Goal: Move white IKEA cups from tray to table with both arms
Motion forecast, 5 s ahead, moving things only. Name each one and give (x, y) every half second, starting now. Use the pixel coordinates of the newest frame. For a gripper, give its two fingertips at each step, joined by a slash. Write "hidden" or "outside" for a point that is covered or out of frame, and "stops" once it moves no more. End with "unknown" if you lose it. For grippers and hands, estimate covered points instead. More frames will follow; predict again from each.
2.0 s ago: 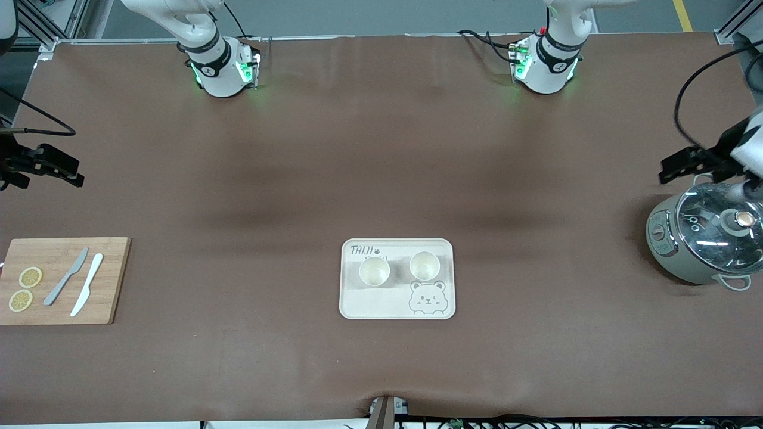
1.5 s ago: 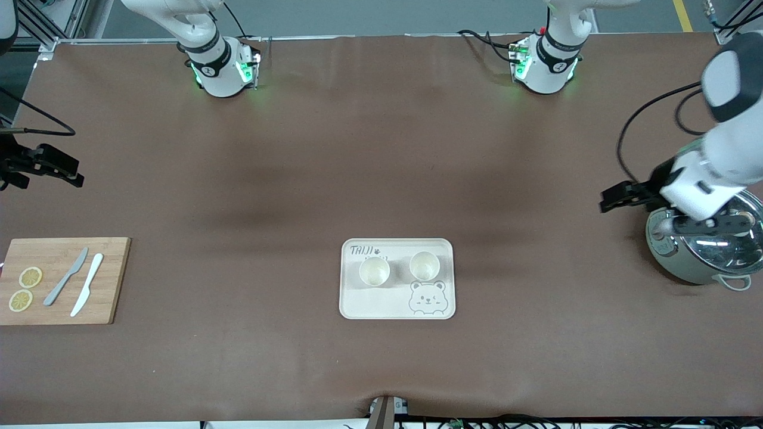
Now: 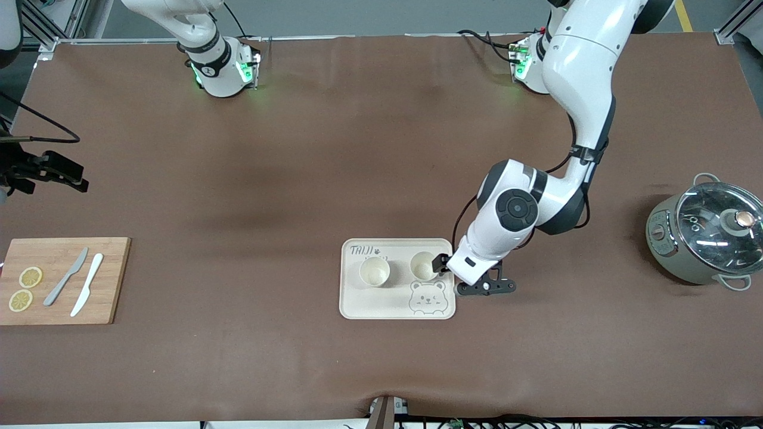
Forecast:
white cup: (424, 266) (424, 266) (424, 266) (424, 266) (424, 266) (424, 266) (434, 264) (449, 244) (469, 225) (493, 213) (512, 206)
robot's left gripper: (440, 272)/(474, 270) (428, 269)/(462, 266) (420, 265)/(453, 263) (421, 265)/(453, 262) (425, 267)/(444, 264) (434, 267)/(435, 267) (447, 269)/(448, 269) (458, 247)/(459, 247) (495, 216)/(497, 216) (514, 205)/(515, 204) (521, 208)/(523, 207)
robot's right gripper: (37, 190)/(86, 188) (129, 216)/(170, 216) (230, 233)/(268, 237) (290, 236)/(326, 243) (322, 249)/(355, 258) (327, 259)/(359, 267) (335, 264)/(367, 272) (336, 266)/(367, 274) (342, 266)/(373, 273) stops

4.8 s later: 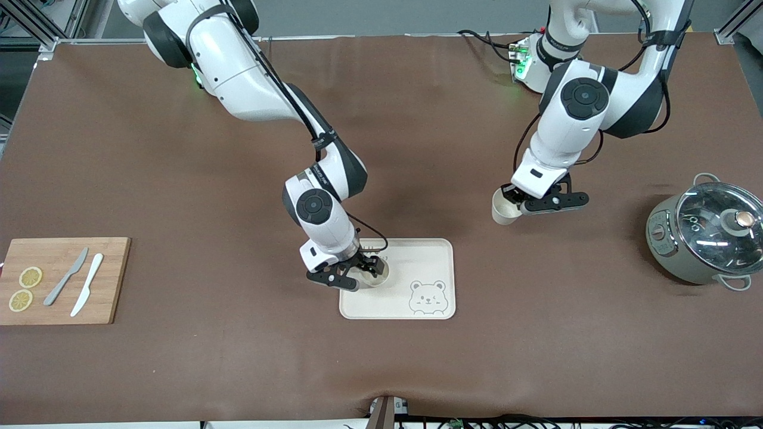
white cup: (373, 271) (371, 271) (361, 269) (312, 261) (263, 254) (221, 250) (196, 260) (172, 270) (176, 275) (183, 279) (190, 282)
white cup: (508, 206) (518, 206) (528, 207) (534, 211) (540, 216) (545, 220) stops
robot's left gripper: (519, 206)/(520, 206) (524, 205)/(525, 205) (543, 209)/(544, 209) (554, 210)/(555, 210) (558, 220)/(559, 220) (554, 222)/(555, 222) (553, 223)/(554, 223) (546, 225)/(561, 226) (555, 225)/(591, 226) (568, 216)/(608, 216) (612, 216)/(655, 212)
robot's right gripper: (344, 267)/(374, 274) (354, 271)/(367, 274) (360, 272)/(361, 273) (362, 271)/(363, 272) (296, 250)/(298, 251) (197, 252)/(199, 252) (168, 269)/(169, 269) (156, 277)/(158, 277) (174, 285)/(176, 285) (177, 287)/(179, 287) (180, 289)/(181, 289)

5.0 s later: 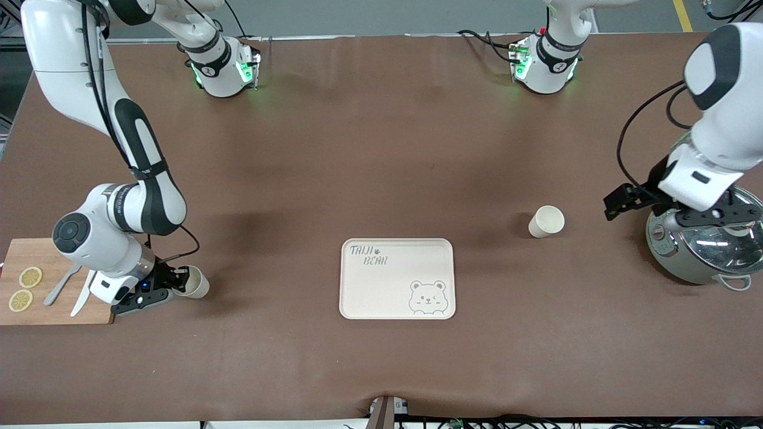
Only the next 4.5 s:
robot's left gripper: (609, 217)/(652, 213) (626, 193)/(674, 190) (624, 171)/(675, 173) (625, 170)/(677, 173) (625, 170)/(677, 173) (630, 171)/(682, 174) (630, 177)/(681, 180) (631, 180)/(682, 183) (631, 186)/(683, 189) (630, 185)/(682, 190)
robot's right gripper: (180, 289)/(181, 289) (173, 292)/(189, 287) (143, 292)/(178, 279) (77, 258)/(118, 250) (13, 214)/(62, 212) (9, 213)/(59, 211) (2, 211)/(51, 211) (3, 212)/(52, 211) (2, 212)/(52, 211) (10, 211)/(56, 216)

